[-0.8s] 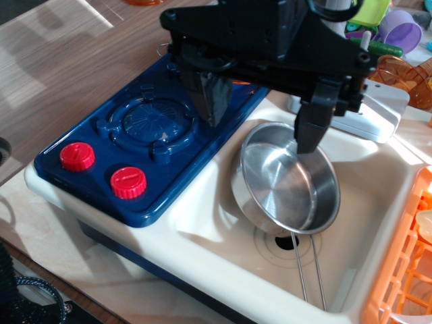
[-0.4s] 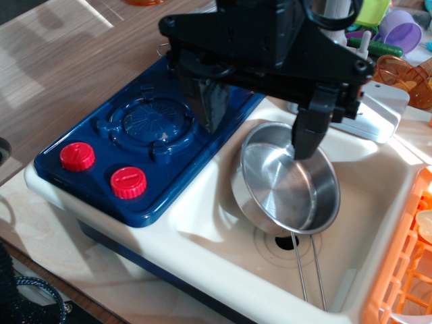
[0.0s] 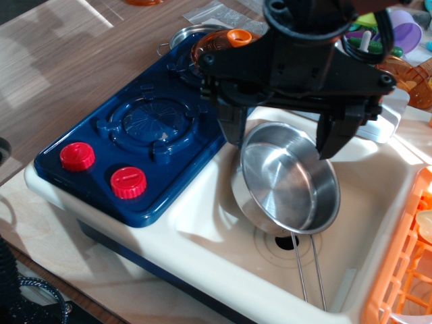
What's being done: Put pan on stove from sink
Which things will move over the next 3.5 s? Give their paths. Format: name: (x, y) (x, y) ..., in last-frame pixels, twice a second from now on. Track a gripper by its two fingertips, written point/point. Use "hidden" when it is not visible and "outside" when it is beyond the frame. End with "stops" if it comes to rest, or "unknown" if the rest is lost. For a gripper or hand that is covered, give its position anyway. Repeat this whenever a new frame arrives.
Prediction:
steel pan with wire handle: (286, 182) (286, 182) (287, 182) (289, 182) (306, 155) (284, 102) (224, 97) (184, 95)
black robot gripper: (236, 144)/(324, 159) (234, 178)/(318, 187) (233, 202)/(301, 206) (231, 211)/(270, 210) (240, 178)/(263, 176) (210, 120)/(230, 118) (143, 112)/(163, 114) (104, 107)/(122, 111)

